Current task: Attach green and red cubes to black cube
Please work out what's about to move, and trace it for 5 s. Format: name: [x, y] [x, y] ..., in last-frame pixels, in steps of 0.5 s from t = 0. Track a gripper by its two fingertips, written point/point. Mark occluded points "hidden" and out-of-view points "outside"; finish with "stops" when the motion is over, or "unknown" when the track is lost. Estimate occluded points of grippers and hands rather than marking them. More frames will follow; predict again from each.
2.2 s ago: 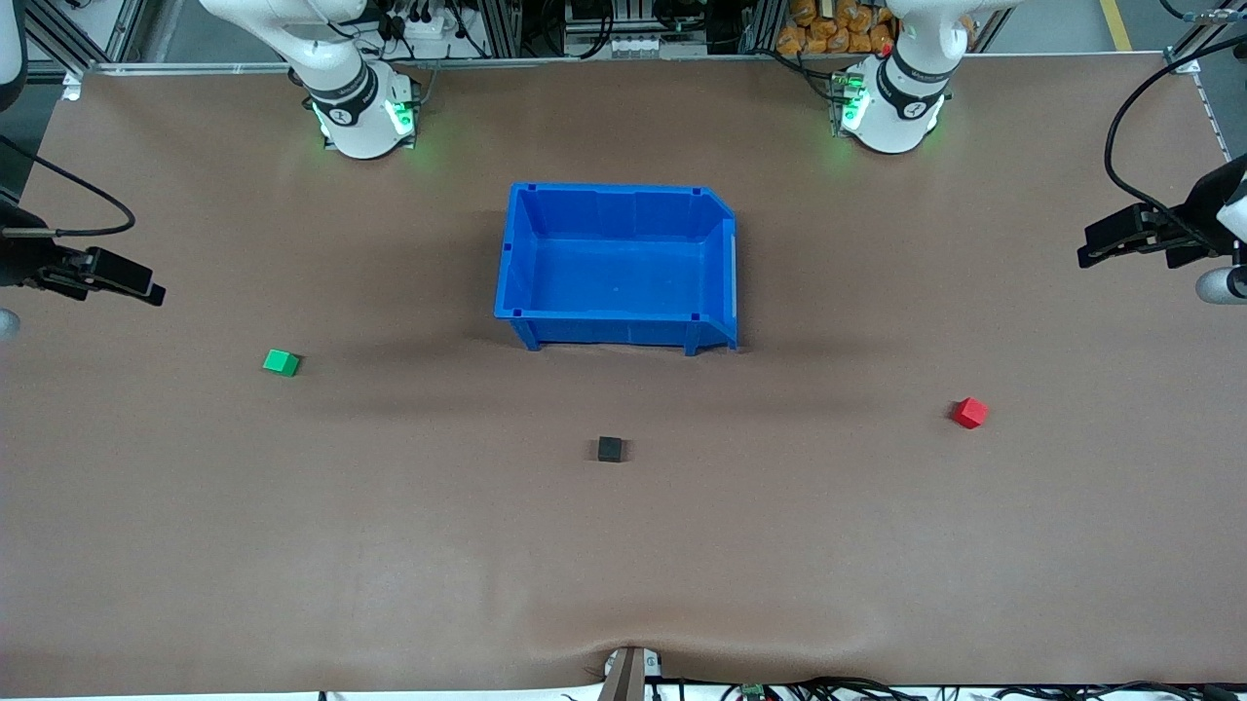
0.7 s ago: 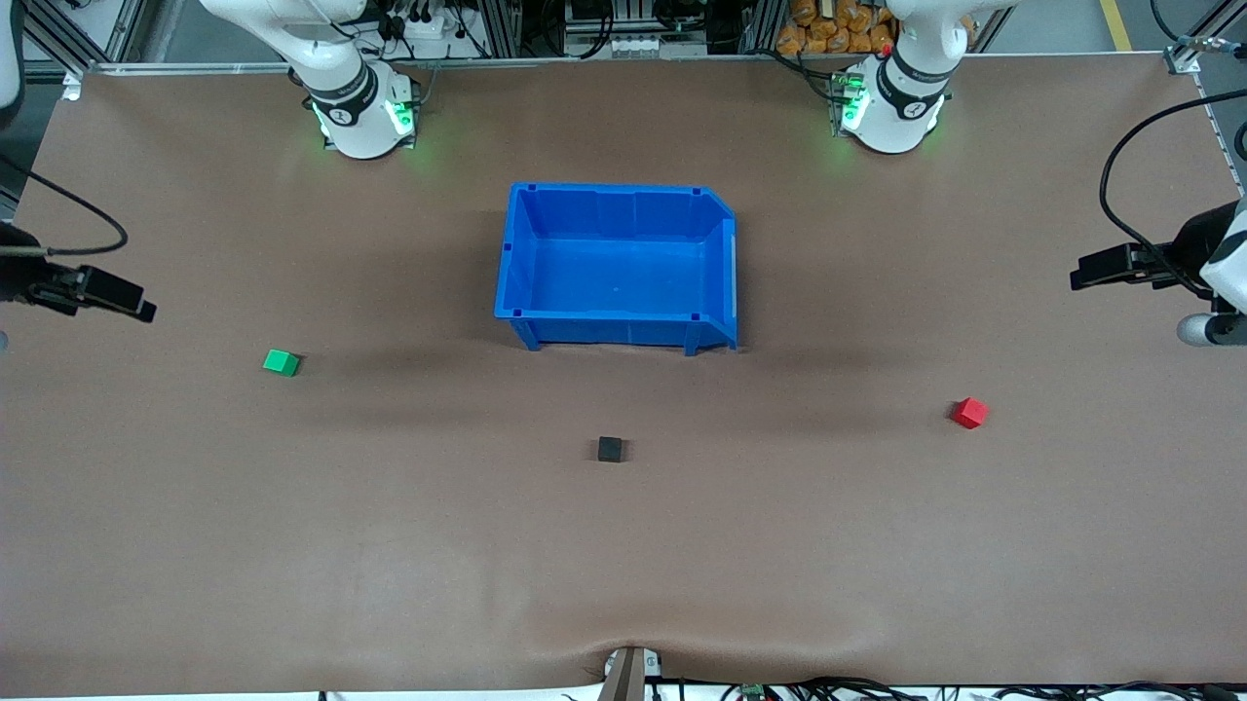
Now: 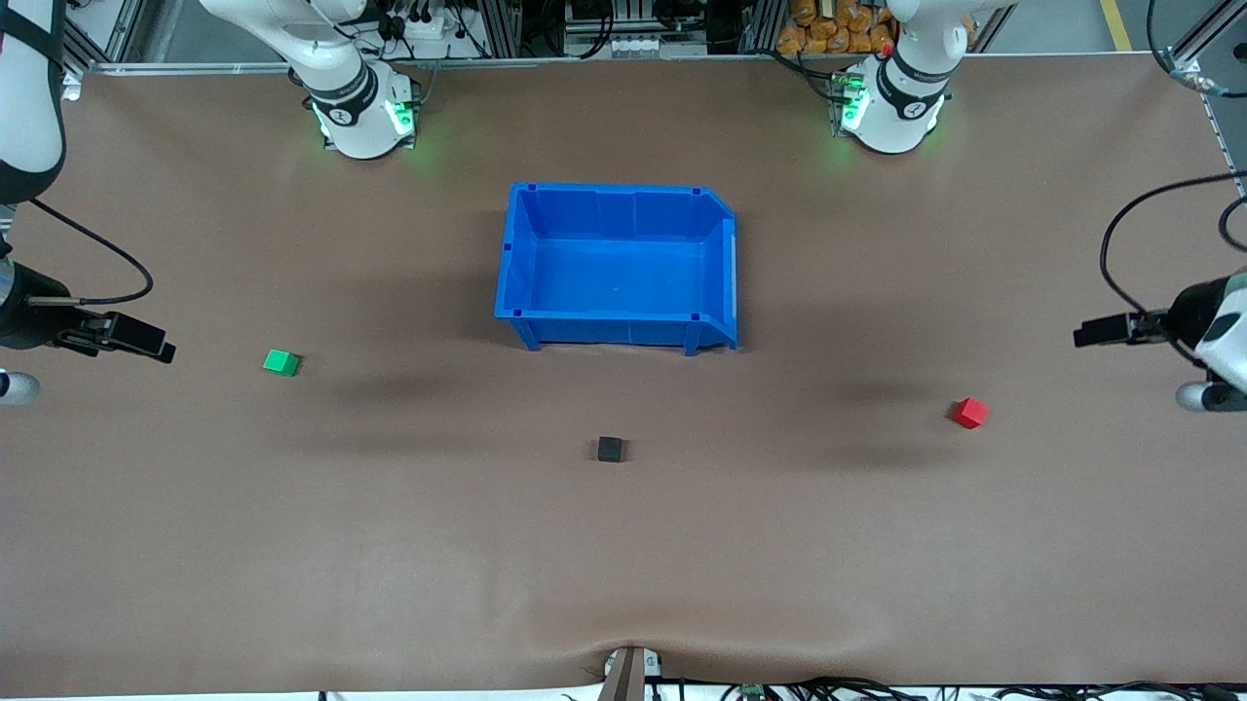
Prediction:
green cube: [283, 362] [283, 362] [283, 362] [283, 362] [283, 362] [283, 362] [283, 362] [283, 362] [271, 382] [253, 411] [236, 440]
red cube: [968, 413] [968, 413] [968, 413] [968, 413] [968, 413] [968, 413] [968, 413] [968, 413] [927, 424] [865, 440] [804, 456]
robot's left gripper: [1080, 346]/[1151, 343] [1028, 388]/[1091, 388] [976, 436]/[1036, 444] [956, 435]/[1012, 449] [952, 422]/[1003, 445] [952, 418]/[988, 438] [956, 419]/[985, 436] [960, 421]/[981, 434] [959, 428]/[980, 436] [920, 442]/[940, 436] [832, 468]/[844, 450]
robot's right gripper: [103, 349]/[171, 355] [107, 328]/[175, 335] [157, 353]/[214, 363] [204, 365]/[255, 375] [235, 359]/[283, 368] [253, 353]/[299, 361] [260, 355]/[302, 363] [275, 359]/[295, 363] [274, 362]/[294, 362] [236, 390]/[257, 381] [200, 439]/[220, 421]

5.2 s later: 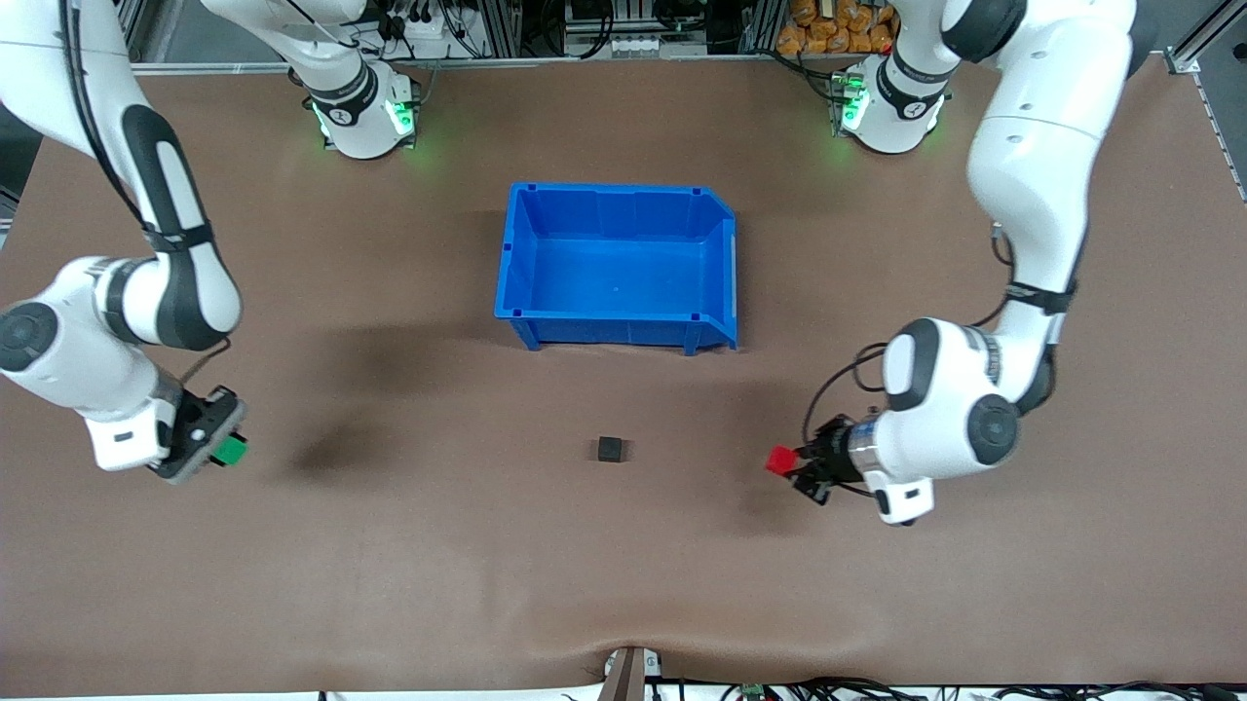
red cube: [783, 461] [715, 462] [648, 463] [637, 460] stops
robot's left gripper: [795, 474]/[804, 454] [707, 479]/[709, 457] [660, 472]/[660, 450] [649, 468]/[649, 447] [643, 462]/[645, 442] [648, 471]/[650, 437] [666, 489]/[671, 439] [740, 502]/[755, 450] [832, 517]/[863, 473] [902, 503]/[952, 473] [948, 476]/[1009, 455]
robot's right gripper: [219, 457]/[236, 437] [347, 497]/[358, 475] [422, 504]/[427, 482] [450, 493]/[452, 471] [482, 481]/[480, 459] [532, 457]/[529, 435] [538, 458]/[539, 436] [567, 459]/[570, 437] [574, 462]/[576, 440] [581, 465]/[584, 444] [585, 468]/[588, 447]

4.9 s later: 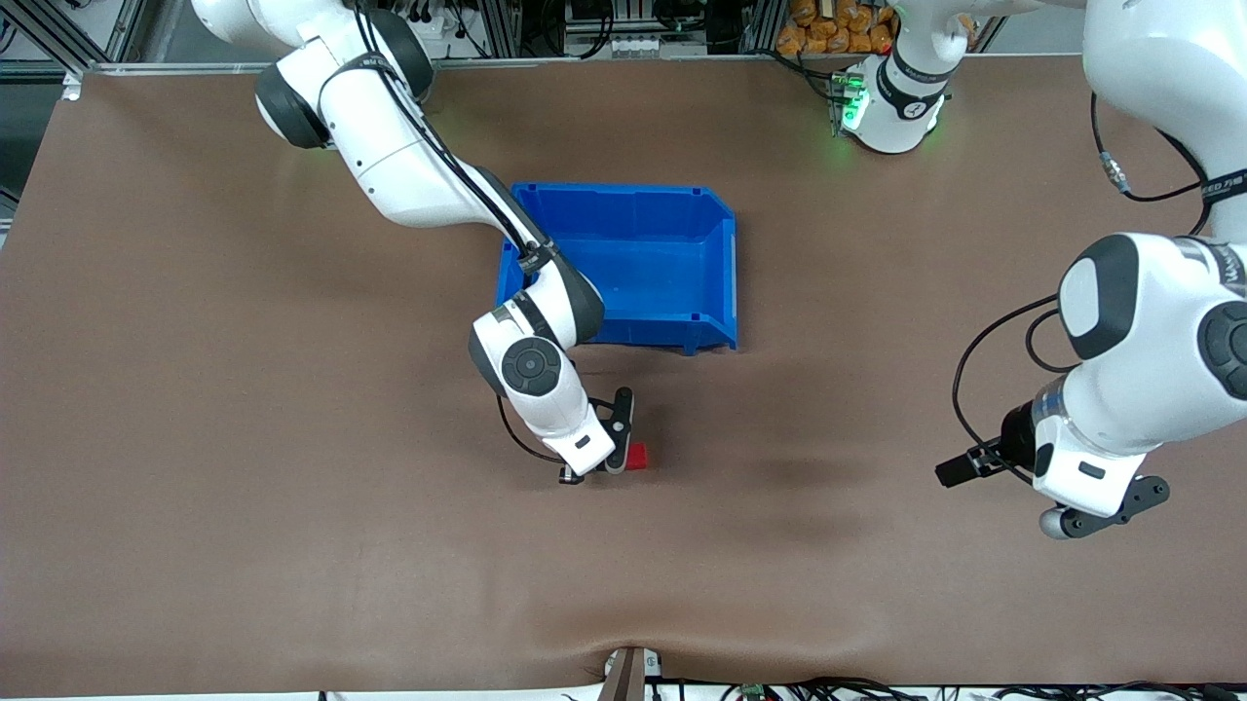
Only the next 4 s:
robot's left gripper: [945, 483]/[1003, 459] [982, 426]/[1056, 415] [1022, 331]/[1107, 326] [1108, 239]/[1206, 240] [1078, 253]/[1166, 253] [1078, 254]/[1167, 254] [1078, 254]/[1168, 256] [1101, 264]/[1190, 268] [1112, 265]/[1201, 266]
robot's right gripper: [583, 467]/[586, 446] [585, 475]/[591, 439] [566, 489]/[577, 439] [515, 483]/[534, 430] [354, 506]/[399, 458] [173, 459]/[230, 423] [172, 340]/[237, 328] [143, 267]/[215, 266] [98, 248]/[173, 250]

